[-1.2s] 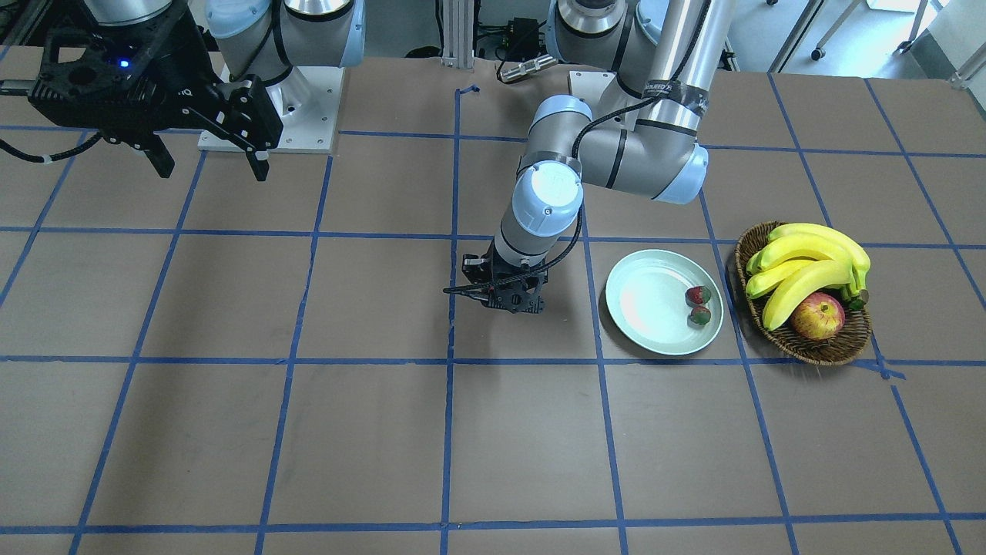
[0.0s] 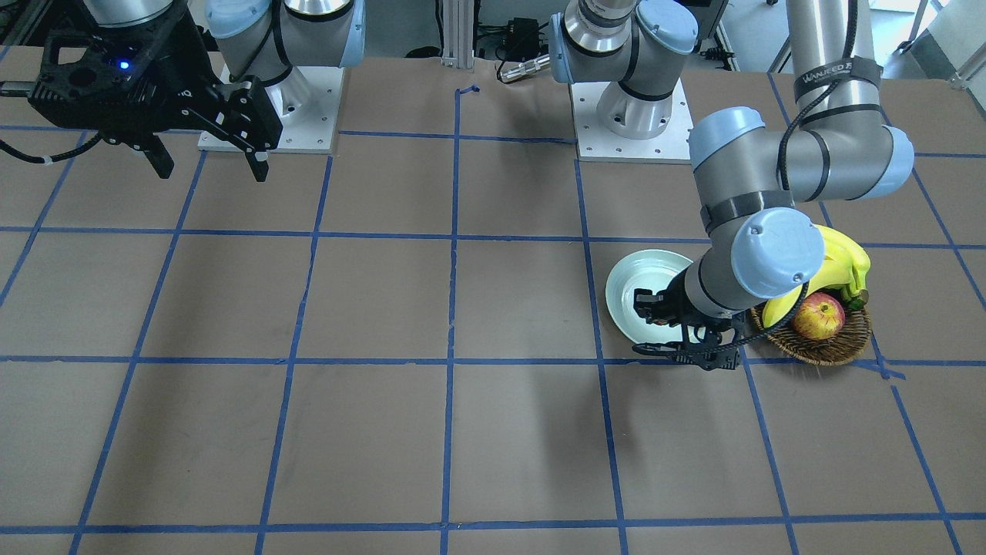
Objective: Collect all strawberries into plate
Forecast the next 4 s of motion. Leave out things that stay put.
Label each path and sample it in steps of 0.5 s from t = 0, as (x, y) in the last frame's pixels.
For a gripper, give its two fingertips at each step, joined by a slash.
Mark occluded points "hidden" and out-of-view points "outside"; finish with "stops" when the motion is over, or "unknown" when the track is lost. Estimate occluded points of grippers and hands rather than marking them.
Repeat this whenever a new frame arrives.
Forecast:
robot's left gripper: (667, 320)/(649, 318) (689, 313)/(671, 311) (711, 310)/(667, 308) (758, 305)/(697, 312) (782, 290)/(717, 302) (770, 274)/(704, 289) (772, 251)/(704, 266) (754, 227)/(685, 239) (735, 199)/(665, 206)

